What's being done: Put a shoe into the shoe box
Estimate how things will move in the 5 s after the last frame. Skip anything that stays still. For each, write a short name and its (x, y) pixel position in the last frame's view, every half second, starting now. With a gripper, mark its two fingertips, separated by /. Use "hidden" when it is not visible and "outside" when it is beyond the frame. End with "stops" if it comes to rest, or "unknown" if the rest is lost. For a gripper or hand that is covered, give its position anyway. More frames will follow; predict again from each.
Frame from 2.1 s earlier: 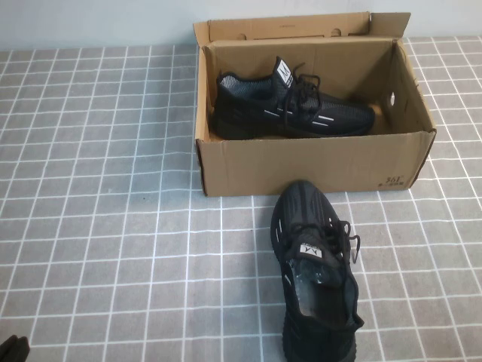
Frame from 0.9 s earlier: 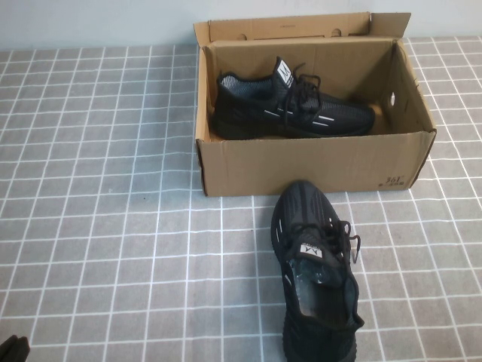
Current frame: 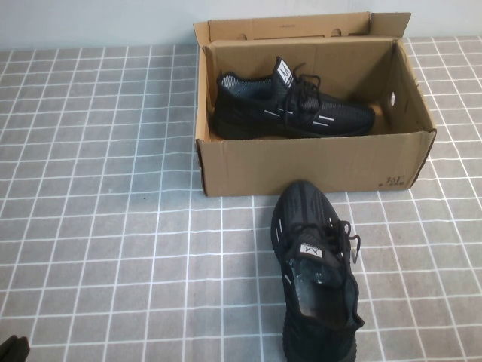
black sneaker: (315, 275) (315, 275) (315, 275) (315, 275) (315, 275) (315, 275) (316, 275) (328, 265) (336, 244) (342, 233) (344, 235)
robot's left gripper: (20, 345)/(20, 345) (20, 345)/(20, 345) (20, 345)/(20, 345) (20, 345)/(20, 345) (20, 345)/(20, 345) (20, 345)/(20, 345) (20, 345)/(20, 345) (20, 345)/(20, 345) (20, 345)/(20, 345) (20, 329)/(20, 329) (8, 289)/(8, 289)
robot's right gripper: outside outside (424, 253)/(424, 253) (308, 274)/(315, 252) (302, 264)/(312, 230) (313, 264)/(322, 232) (318, 251)/(323, 238) (337, 215)/(337, 214) (353, 152)/(354, 151) (335, 161)/(335, 160) (333, 163)/(334, 162)

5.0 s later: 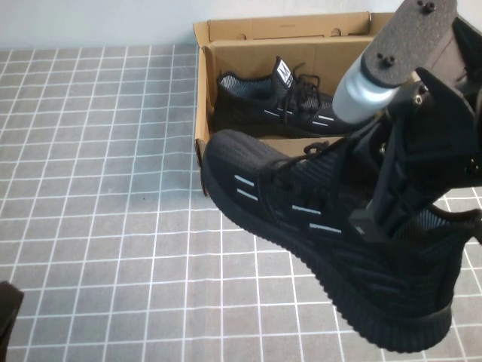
black sneaker: (344, 235) (345, 219) (352, 155) (360, 103) (349, 122) (339, 141) (328, 160) (340, 162) (348, 162) (340, 147) (323, 129)
robot's left gripper: (8, 289)/(8, 289) (98, 218)/(98, 218) (178, 116)/(178, 116) (230, 95)/(230, 95) (234, 73)/(235, 74) (284, 108)/(289, 151) (293, 117)/(291, 164) (306, 122)/(303, 167) (316, 139)/(314, 164) (316, 146)/(316, 150) (305, 125)/(305, 127)
robot's right gripper: (333, 163)/(334, 162) (339, 148)/(340, 147) (353, 89)/(354, 88) (356, 50)/(356, 50) (325, 102)/(325, 101) (317, 104)/(316, 103) (317, 104)/(317, 103) (317, 106)/(317, 105) (319, 108)/(319, 107) (319, 111)/(319, 109) (357, 106)/(366, 84)

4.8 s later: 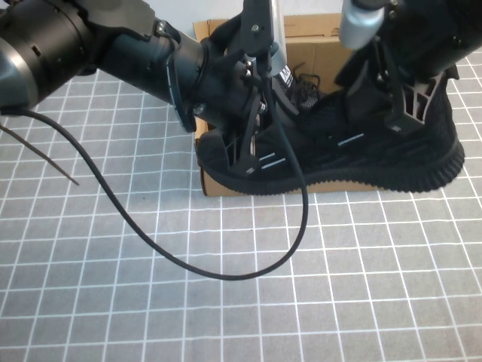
black sneaker: (335, 139) (305, 113) (310, 81) (324, 87) (319, 115) (316, 130) (322, 133) (323, 135) (318, 141) (315, 144) (315, 144)
robot's left gripper: (310, 138)/(310, 140) (290, 105)/(291, 107) (301, 70)/(301, 71) (319, 79)/(319, 80) (317, 113)/(317, 114) (316, 129)/(316, 130) (322, 134)/(322, 135) (324, 136)/(324, 137) (324, 95)/(331, 120) (323, 20)/(333, 37) (286, 13)/(286, 13)
robot's right gripper: (336, 116)/(340, 92) (415, 51)/(427, 35) outside outside outside outside outside outside outside outside outside

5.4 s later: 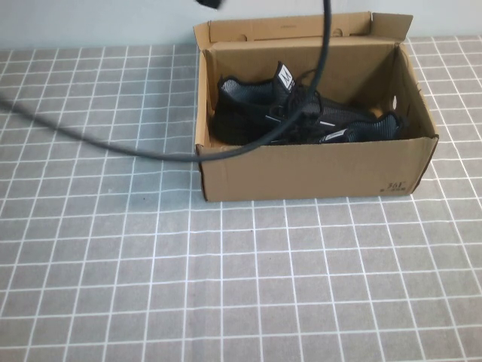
robot's left gripper: outside (87, 79)/(87, 79) outside (41, 290)/(41, 290) (42, 290)/(42, 290) (42, 290)/(42, 290) (42, 290)/(42, 290) (42, 290)/(42, 290) (42, 290)/(42, 290) (42, 290)/(42, 290) outside

